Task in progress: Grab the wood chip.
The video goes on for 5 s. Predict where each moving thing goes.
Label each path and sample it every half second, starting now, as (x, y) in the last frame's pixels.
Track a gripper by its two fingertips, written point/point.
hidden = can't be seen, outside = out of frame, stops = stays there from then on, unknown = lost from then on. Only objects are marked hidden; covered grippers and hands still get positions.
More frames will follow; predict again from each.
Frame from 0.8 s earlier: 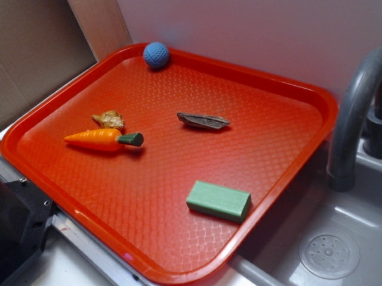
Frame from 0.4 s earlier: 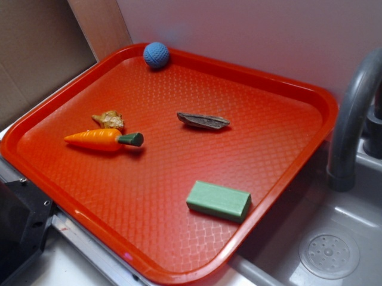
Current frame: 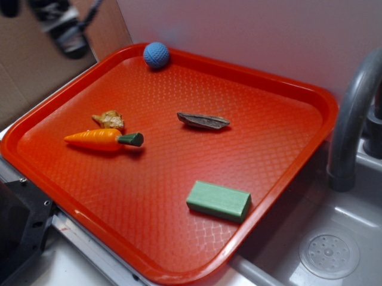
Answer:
brown wood chip: (203, 121) (203, 121) (203, 121) (203, 121) (203, 123) (193, 125) (190, 126) stops
robot's right gripper: (69, 9)/(85, 38) (189, 47)/(190, 84) (196, 93)/(192, 123) (212, 107)/(207, 140) (218, 115)/(215, 135) (200, 106)/(197, 123) (104, 25)/(106, 33) outside (151, 41)/(144, 75) (171, 85)/(160, 123) (182, 99)/(171, 133)

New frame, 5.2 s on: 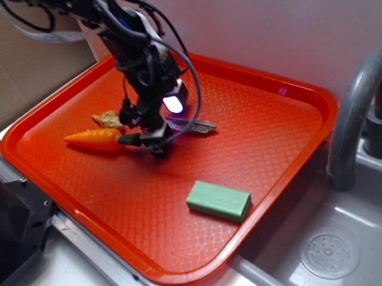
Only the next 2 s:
brown wood chip: (190, 126) (190, 126) (190, 126) (157, 74) (125, 23)
robot's right gripper: (189, 103)/(178, 137) (199, 109)/(190, 136) (198, 115)/(192, 133) (178, 95)/(174, 110) (126, 19)/(126, 34)

